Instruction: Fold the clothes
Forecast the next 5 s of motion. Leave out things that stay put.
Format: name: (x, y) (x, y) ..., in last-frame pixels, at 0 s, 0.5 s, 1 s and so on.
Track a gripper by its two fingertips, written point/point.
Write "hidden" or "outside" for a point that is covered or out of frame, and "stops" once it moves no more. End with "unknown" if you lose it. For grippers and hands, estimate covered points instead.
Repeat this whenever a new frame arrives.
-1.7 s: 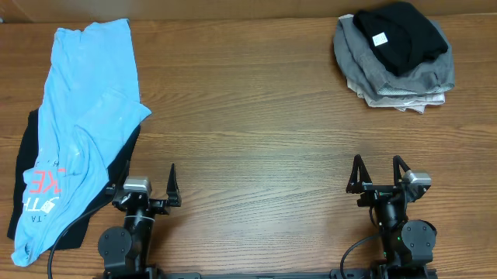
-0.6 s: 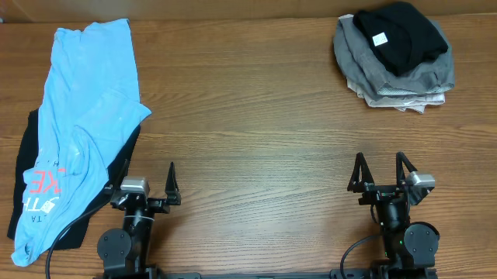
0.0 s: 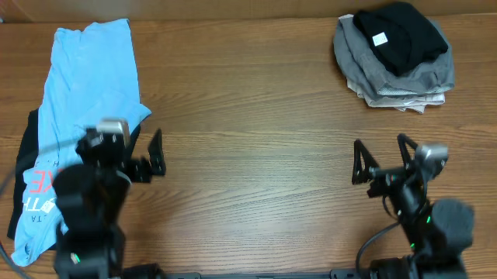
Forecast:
light blue t-shirt: (81, 128) (81, 128) (81, 128) (81, 128) (84, 125) (90, 119) (96, 113) (147, 84) (175, 73) (196, 71) (217, 70)
robot's left gripper: (112, 129)/(159, 131) (116, 83)/(159, 88) (50, 94)/(87, 89) (53, 132)/(78, 124) (71, 133)/(77, 132) (104, 114)/(104, 114) (166, 68)/(166, 68) (220, 10)/(220, 10) outside outside outside
robot's right gripper: (357, 141)/(398, 135) (335, 91)/(370, 88) (320, 96)/(348, 95) (319, 98)/(347, 98) (320, 98)/(347, 98) (326, 94)/(345, 94) (349, 96)/(365, 98) (345, 104)/(362, 107) (295, 103)/(315, 100) (254, 107)/(275, 99) (256, 101)/(283, 93)

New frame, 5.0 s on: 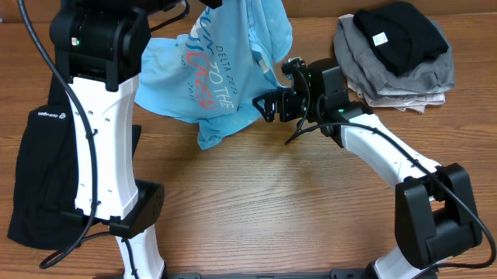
light blue t-shirt: (217, 70) (216, 68) (238, 58) (258, 57) (233, 71) (236, 57) (260, 29) (241, 63) (252, 93) (266, 135) (274, 152)
robot's left gripper: outside outside outside outside outside outside outside (100, 31)/(100, 31) (100, 86)/(101, 86) (130, 143)/(132, 143) (120, 143)/(139, 139)
robot's right gripper: (256, 101)/(283, 93) (274, 88)/(274, 88) (329, 51)/(329, 51) (401, 22)/(401, 22) outside outside outside (354, 50)/(354, 50) (371, 116)/(371, 116) (351, 184)/(351, 184) (343, 191)/(364, 201)

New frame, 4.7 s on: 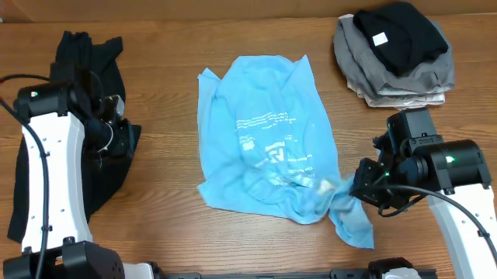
light blue t-shirt: (272, 151) (275, 152) (276, 153) (276, 153) (276, 153) (276, 153) (276, 153) (265, 146) (243, 141) stops
robot's left gripper: (124, 157)/(134, 155) (130, 103)/(152, 101) (180, 75)/(200, 78) (190, 67)/(209, 70) (201, 72)/(214, 74) (197, 74)/(210, 76) (214, 71)/(214, 71) (175, 74)/(175, 74) (108, 58)/(108, 58) (114, 70)/(114, 70) (126, 73)/(126, 73)
robot's right gripper: (352, 193)/(356, 194) (336, 173)/(362, 184) (314, 153)/(340, 160) (300, 151)/(325, 156) (295, 153)/(320, 157) (295, 152)/(319, 156) (295, 150)/(318, 154) (296, 147)/(315, 150) (287, 165)/(306, 168) (296, 188)/(296, 188) (329, 168)/(330, 168)

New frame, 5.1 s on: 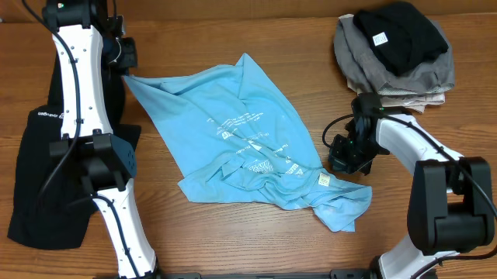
light blue t-shirt: (240, 141) (253, 133) (265, 125) (275, 118) (273, 118) (272, 118) (272, 118) (272, 118) (273, 110) (274, 99) (276, 89)
robot's left gripper: (128, 73)/(128, 73) (132, 73)/(132, 73) (133, 72)/(133, 72) (148, 70)/(148, 69) (150, 65)/(150, 65) (150, 64)/(151, 64) (150, 64)/(151, 64) (150, 64)/(151, 64) (150, 64)/(151, 64) (150, 61)/(150, 61) (100, 31)/(100, 31)
robot's right gripper: (332, 168)/(332, 169) (301, 175)/(318, 180) (328, 154)/(329, 154) (349, 106)/(364, 114) (281, 120)/(304, 120) (280, 135)/(298, 134) (281, 135)/(296, 135) (280, 132)/(295, 131) (273, 136)/(287, 134) (283, 136)/(283, 136) (359, 53)/(360, 53)

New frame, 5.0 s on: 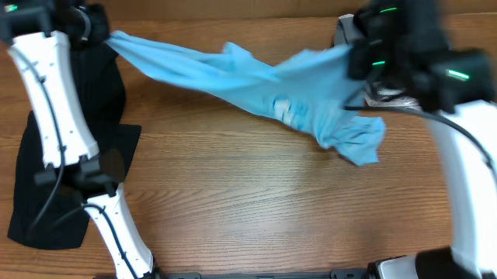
light blue t-shirt: (276, 89) (256, 96) (238, 102) (230, 88) (246, 34) (292, 21) (255, 55) (239, 82) (236, 109) (235, 117) (235, 115)
robot's left gripper: (100, 31)/(100, 31) outside outside outside outside outside (72, 41)/(72, 41) (72, 91)/(72, 91) (93, 145)/(93, 145) (93, 158)/(93, 158) (92, 135)/(92, 135)
robot's right gripper: (359, 53)/(360, 53) (441, 31)/(441, 31) outside outside outside outside (383, 50)/(383, 50) (398, 99)/(398, 99) (380, 159)/(381, 159) (370, 157)/(370, 157) (358, 118)/(359, 118)

